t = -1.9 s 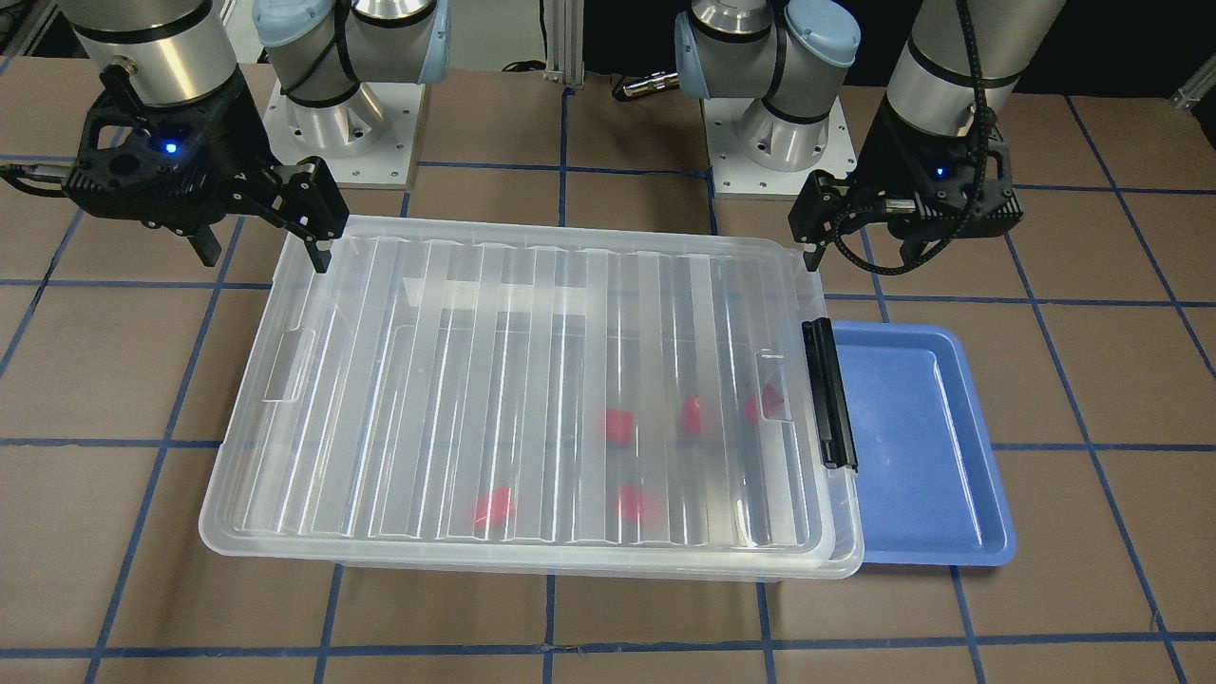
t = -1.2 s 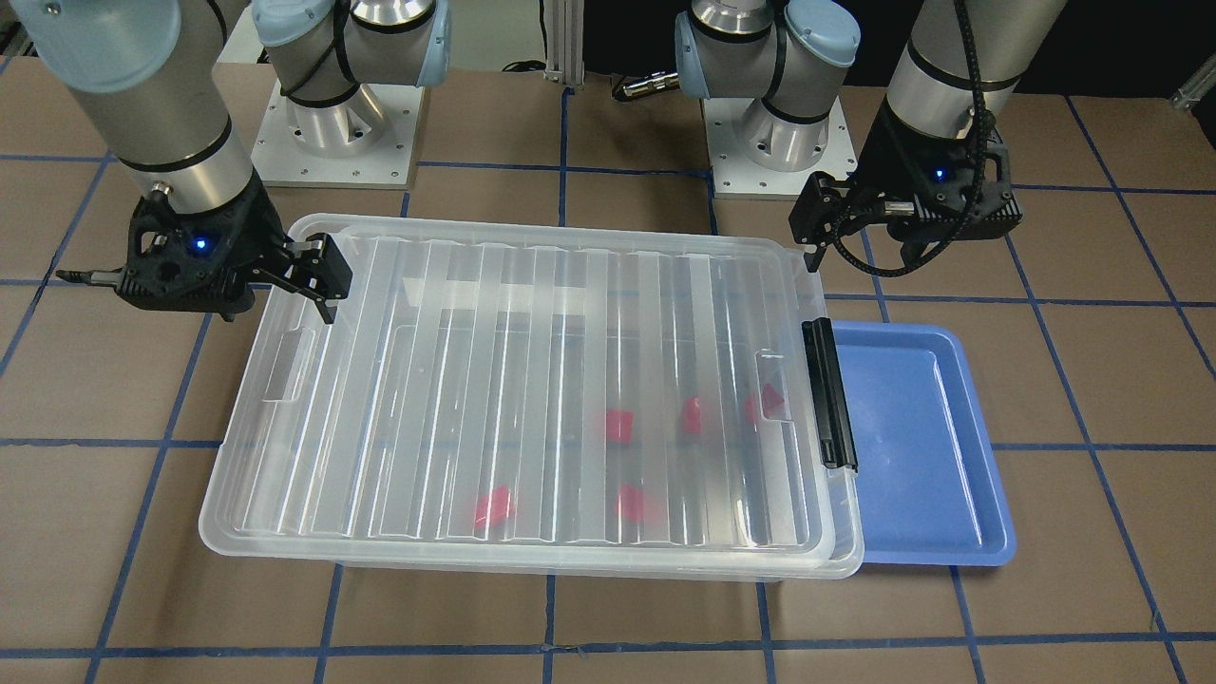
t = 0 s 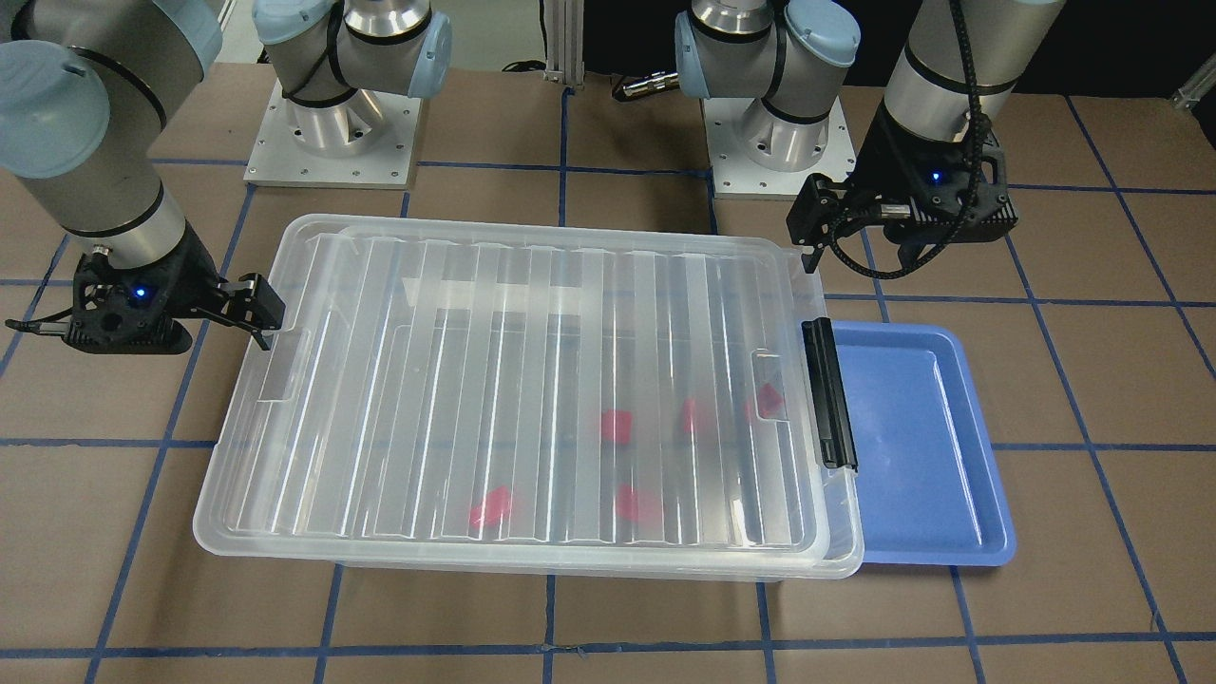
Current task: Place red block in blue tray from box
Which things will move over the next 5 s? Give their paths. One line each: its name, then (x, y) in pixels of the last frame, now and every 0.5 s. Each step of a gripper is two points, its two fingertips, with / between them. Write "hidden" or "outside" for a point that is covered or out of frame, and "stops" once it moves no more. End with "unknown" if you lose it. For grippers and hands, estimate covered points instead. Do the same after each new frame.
clear plastic lid: (526, 389) (497, 388) (467, 386) (433, 384) (395, 380) (363, 375) (343, 372) (331, 371) stops
robot's left gripper: (898, 263)/(811, 267) (898, 263)/(811, 267) (896, 265)/(809, 269) (896, 265)/(810, 268) (892, 269)/(806, 272) (885, 280)/(800, 283) (850, 304)/(767, 304) (789, 344)/(710, 339) (763, 367)/(690, 362) (741, 387)/(672, 381) (732, 395)/(666, 389)
robot's right gripper: (265, 342)/(180, 342) (256, 345)/(170, 345) (216, 345)/(129, 344) (177, 341)/(89, 342) (133, 335)/(44, 334) (103, 329)/(14, 329) (84, 323)/outside (65, 319)/outside (42, 326)/outside (9, 285)/outside (85, 243)/outside

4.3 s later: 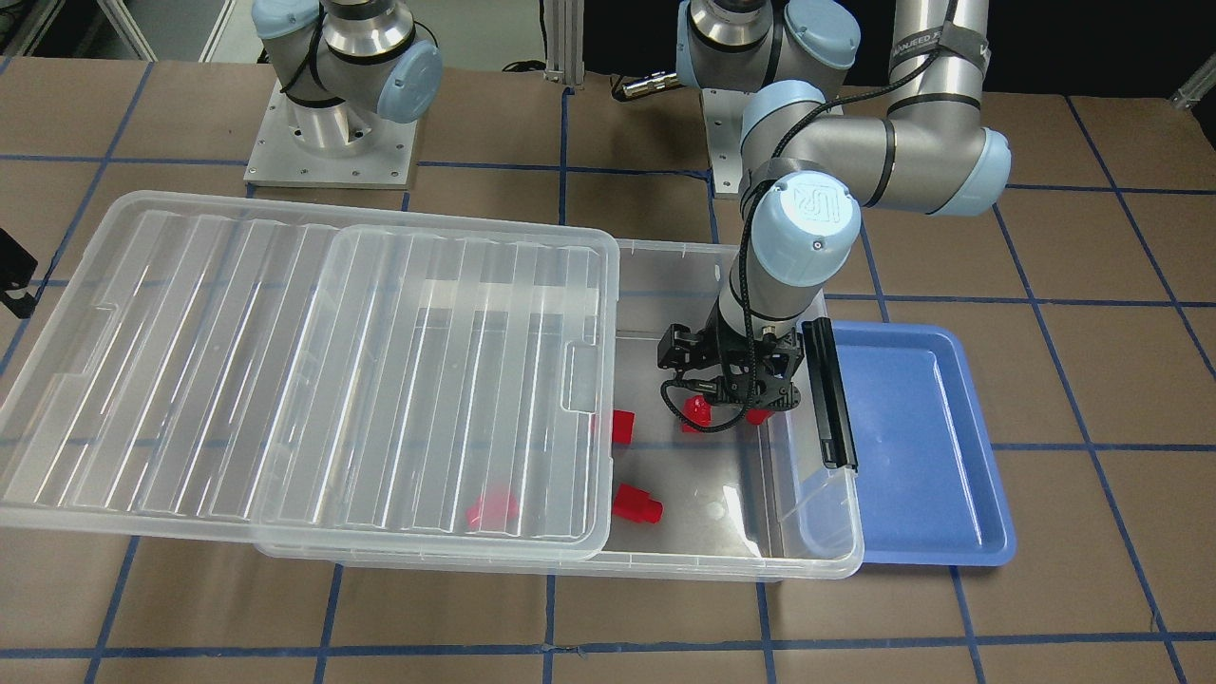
red block: (695, 414) (695, 414) (695, 414) (695, 414) (700, 411) (732, 382) (765, 354) (854, 366) (949, 381) (956, 402) (928, 424)
robot's left gripper: (752, 381)/(681, 375) (735, 392)/(667, 386) (729, 399)/(666, 394) (723, 410)/(667, 405) (703, 411)/(684, 410) (723, 395)/(702, 394) (774, 339)/(750, 338) (941, 330)/(917, 331) (1003, 359)/(982, 359) (965, 399)/(946, 398) (940, 423)/(922, 420)
robot's right gripper: (26, 313)/outside (20, 249)/outside (195, 242)/(85, 236) (290, 242)/(186, 233) (295, 243)/(192, 234) (296, 244)/(192, 235) (286, 246)/(182, 238) (178, 256)/(72, 245) (23, 256)/outside outside (18, 314)/outside

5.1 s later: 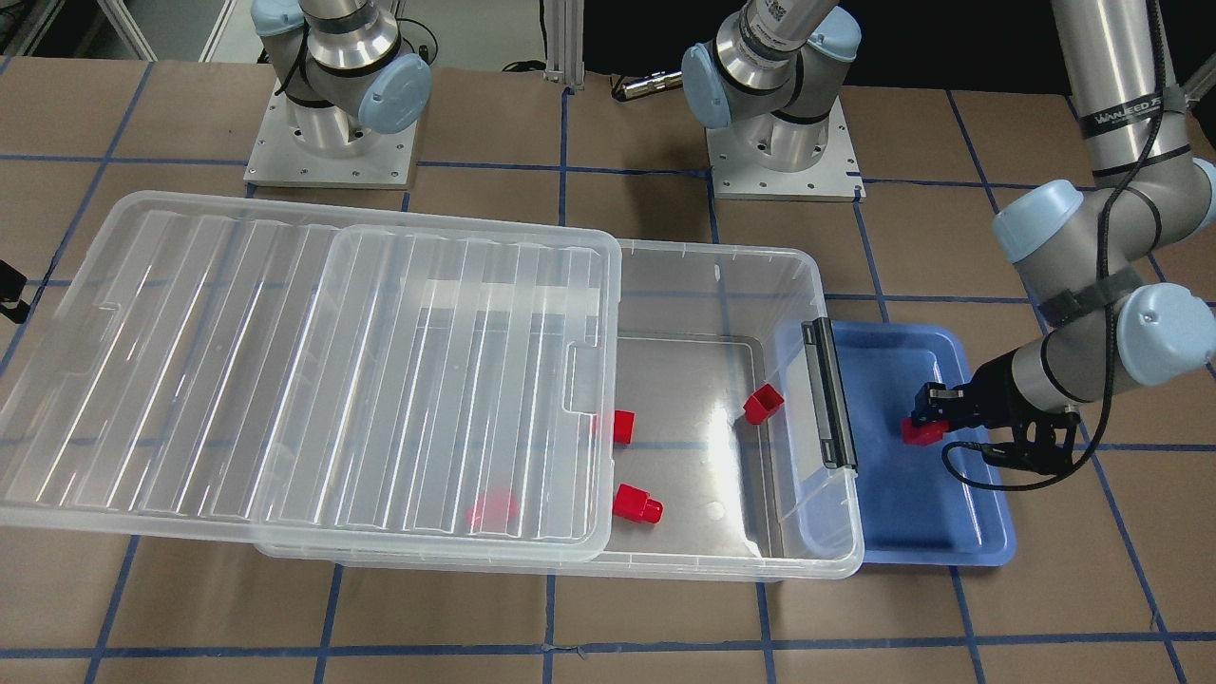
clear plastic lid: (331, 371) (331, 371) (340, 372) (369, 377) (397, 381) (434, 384) (474, 387) (510, 389) (524, 389) stops
robot's left gripper: (937, 425)/(919, 422) (980, 428)/(917, 419) (1059, 380)/(983, 374) (1047, 288)/(960, 285) (954, 258)/(866, 254) (884, 248)/(798, 238) (875, 244)/(791, 234) (881, 242)/(796, 233) stops
robot's right gripper: (20, 316)/outside (34, 322)/outside (58, 331)/outside (80, 339)/outside (117, 348)/(34, 349) (165, 354)/(82, 354) (212, 357)/(129, 358) (234, 358)/(151, 360) (253, 358)/(169, 363) (219, 349)/(126, 353) (229, 285)/(128, 288)

